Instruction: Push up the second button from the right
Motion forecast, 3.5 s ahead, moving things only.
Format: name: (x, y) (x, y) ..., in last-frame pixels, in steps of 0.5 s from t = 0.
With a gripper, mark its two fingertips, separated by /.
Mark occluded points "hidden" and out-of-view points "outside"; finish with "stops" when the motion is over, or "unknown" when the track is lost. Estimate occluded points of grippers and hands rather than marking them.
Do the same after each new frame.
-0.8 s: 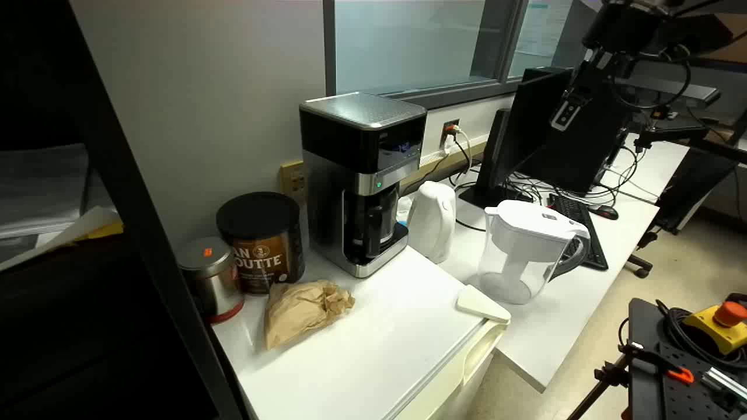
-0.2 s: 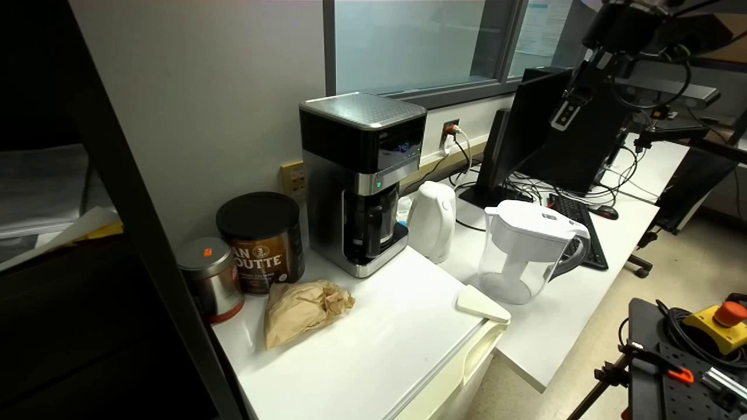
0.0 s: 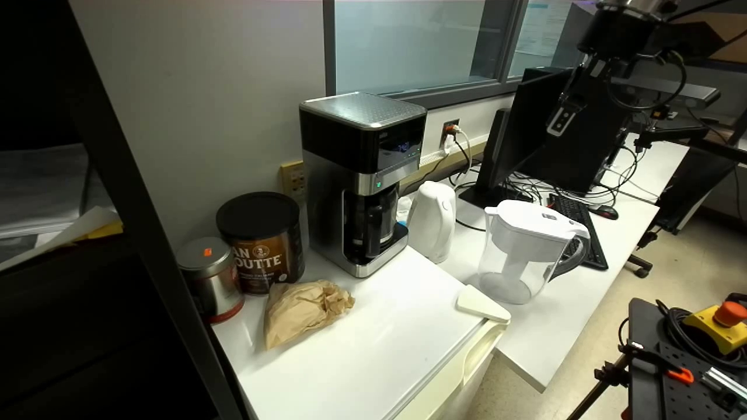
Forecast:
gripper: (552, 128)/(552, 136) (514, 154)/(511, 174) (471, 178)/(469, 187) (440, 169)/(440, 170) (419, 166)/(419, 167) (415, 168)/(415, 168) (418, 166)/(418, 166) (435, 160)/(435, 161)

